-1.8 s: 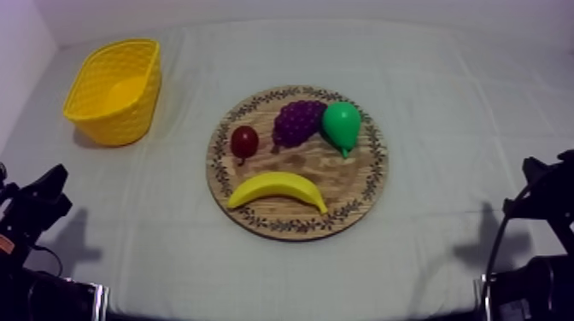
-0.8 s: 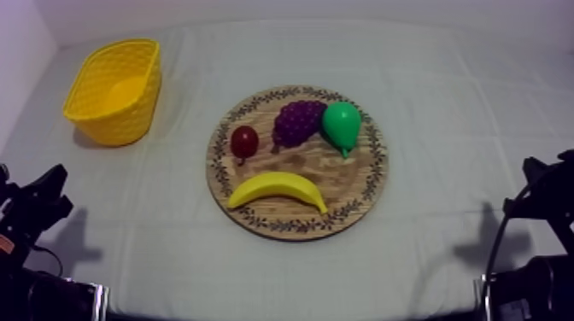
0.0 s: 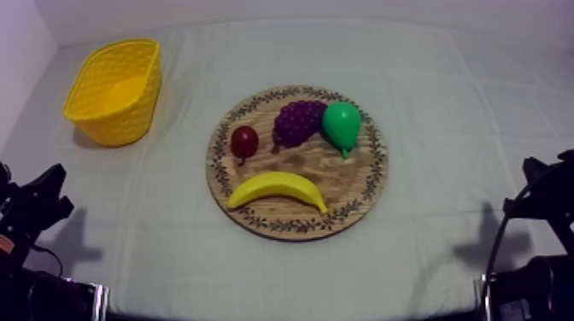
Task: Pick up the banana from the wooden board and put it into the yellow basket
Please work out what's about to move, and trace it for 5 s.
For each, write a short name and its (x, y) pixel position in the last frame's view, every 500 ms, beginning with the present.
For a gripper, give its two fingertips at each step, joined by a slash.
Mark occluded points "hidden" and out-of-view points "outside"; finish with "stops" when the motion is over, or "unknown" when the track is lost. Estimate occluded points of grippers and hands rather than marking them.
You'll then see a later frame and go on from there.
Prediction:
robot's left gripper: (63, 170)/(63, 170) (56, 156)/(56, 156) (38, 80)/(38, 80) (102, 10)/(102, 10) (193, 91)/(194, 92) (214, 164)/(215, 167) (209, 158)/(210, 161) (197, 131)/(213, 199) (201, 146)/(219, 218) (231, 155)/(248, 221) (257, 157)/(272, 212)

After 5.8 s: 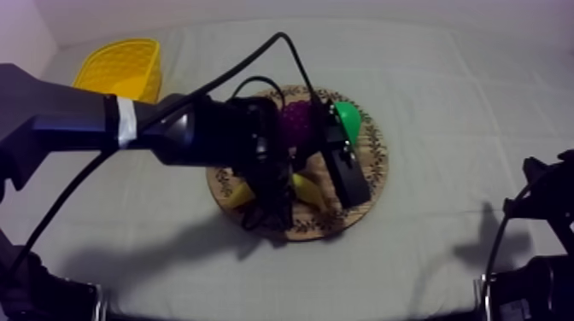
yellow banana: (276, 189) (271, 141) (245, 85) (150, 15) (108, 38) (115, 56) (115, 71) (116, 86) (118, 100) stops
robot's left gripper: (269, 170)/(279, 199) (269, 163)/(279, 186) (236, 74)/(250, 97) (135, 8)/(154, 21) (93, 48)/(111, 53) (108, 67)/(127, 69) (111, 83)/(129, 83) (107, 89)/(132, 90) (115, 82)/(126, 83) (99, 98)/(100, 98) (78, 165)/(80, 165)

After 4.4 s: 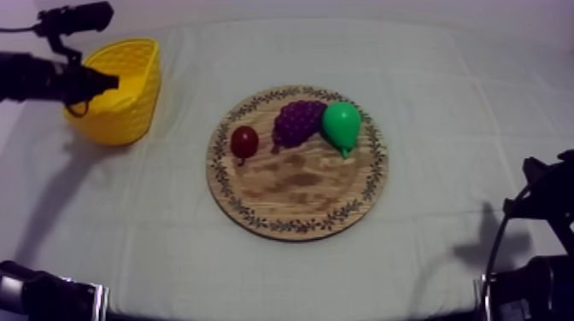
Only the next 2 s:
robot's left gripper: (104, 89)/(105, 89) (81, 152)/(82, 152) (65, 183)/(65, 183) (54, 172)/(54, 172) (53, 170)/(54, 170)

